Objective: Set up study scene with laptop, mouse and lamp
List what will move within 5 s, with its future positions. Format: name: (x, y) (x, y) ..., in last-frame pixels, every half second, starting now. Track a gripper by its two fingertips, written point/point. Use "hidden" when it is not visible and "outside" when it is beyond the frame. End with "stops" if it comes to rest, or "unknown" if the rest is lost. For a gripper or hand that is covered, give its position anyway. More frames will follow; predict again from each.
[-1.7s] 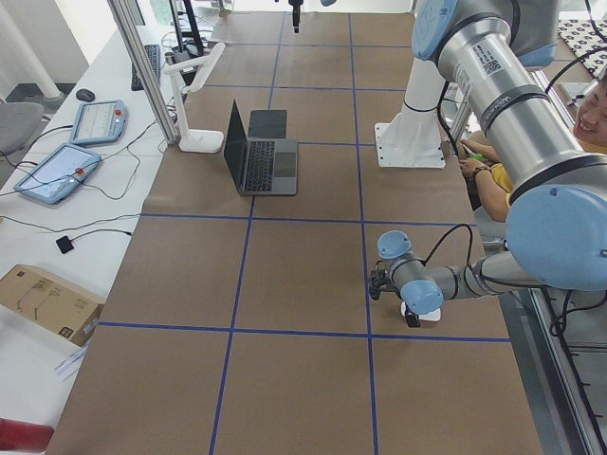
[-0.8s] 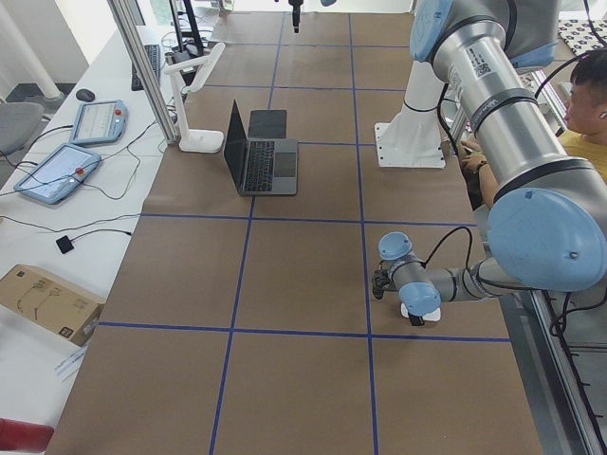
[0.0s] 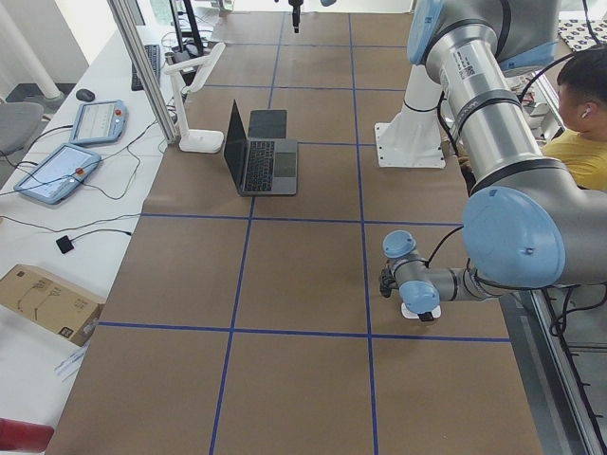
white computer mouse: (421, 312) (421, 312) hidden hidden hidden hidden (373, 206) (340, 170) (315, 150) (291, 130) (273, 119)
robot's left gripper: (430, 319)/(430, 297) (431, 321)/(431, 299) (431, 323)/(432, 303) (433, 317)/(433, 300) (437, 284)/(436, 267) (418, 250)/(416, 233) (385, 215)/(383, 200) (351, 180)/(350, 167) (320, 152)/(319, 140) (296, 135)/(295, 125) (281, 128)/(280, 119)

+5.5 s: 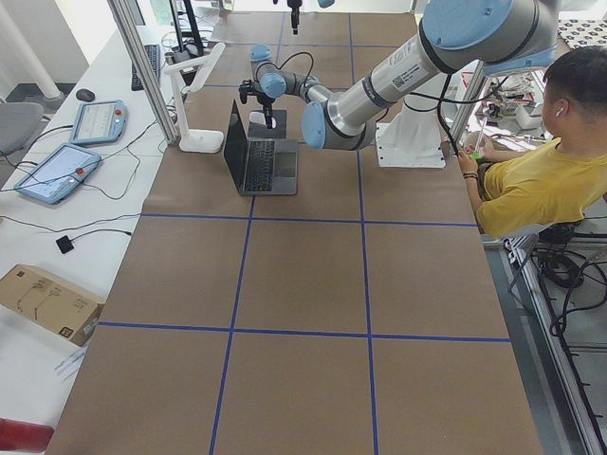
robot's left gripper: (270, 129)/(270, 120) (268, 130)/(268, 118) (269, 129)/(270, 115) (269, 141)/(271, 125) (245, 185)/(255, 166) (224, 267)/(241, 242) (253, 353)/(267, 318) (264, 374)/(274, 335) (264, 365)/(274, 326) (262, 356)/(270, 317) (263, 350)/(265, 312)
robot's right gripper: (296, 35)/(297, 26) (296, 35)/(297, 26) (296, 35)/(297, 26) (295, 30)/(296, 20) (300, 18)/(299, 8) (311, 10)/(310, 2) (313, 11)/(313, 3) (311, 11)/(311, 3) (305, 9)/(306, 1) stops

